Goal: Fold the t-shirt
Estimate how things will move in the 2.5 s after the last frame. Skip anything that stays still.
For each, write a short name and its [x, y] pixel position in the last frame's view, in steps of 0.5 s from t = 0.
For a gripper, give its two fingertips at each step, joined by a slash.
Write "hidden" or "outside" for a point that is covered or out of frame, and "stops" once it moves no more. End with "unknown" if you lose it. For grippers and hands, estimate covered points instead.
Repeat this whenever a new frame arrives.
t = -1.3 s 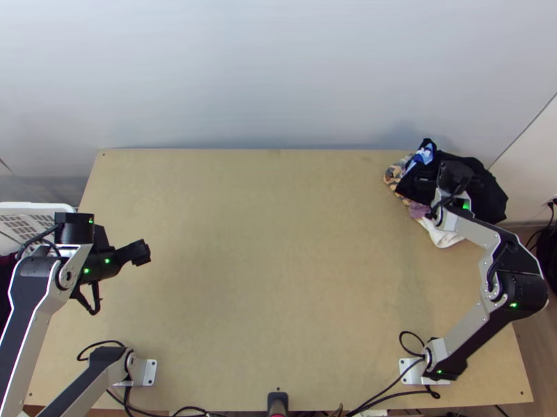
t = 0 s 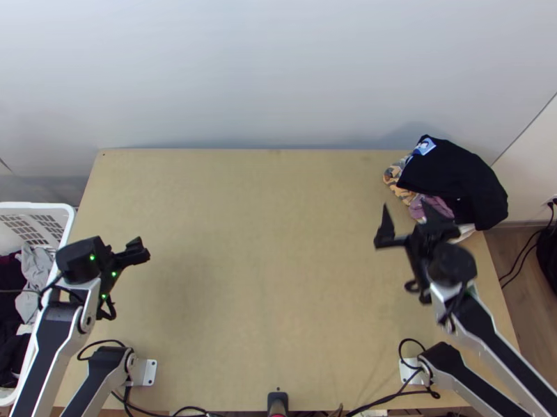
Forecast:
robot's left gripper: [109, 245]/[140, 236] [120, 256]/[151, 250] [124, 259]/[154, 254] [117, 255]/[147, 250] [114, 253]/[144, 249] unknown
robot's right gripper: [384, 200]/[423, 195] [380, 238]/[417, 231] [403, 243]/[441, 242] [403, 250]/[442, 247] [405, 251]/[445, 247] unknown

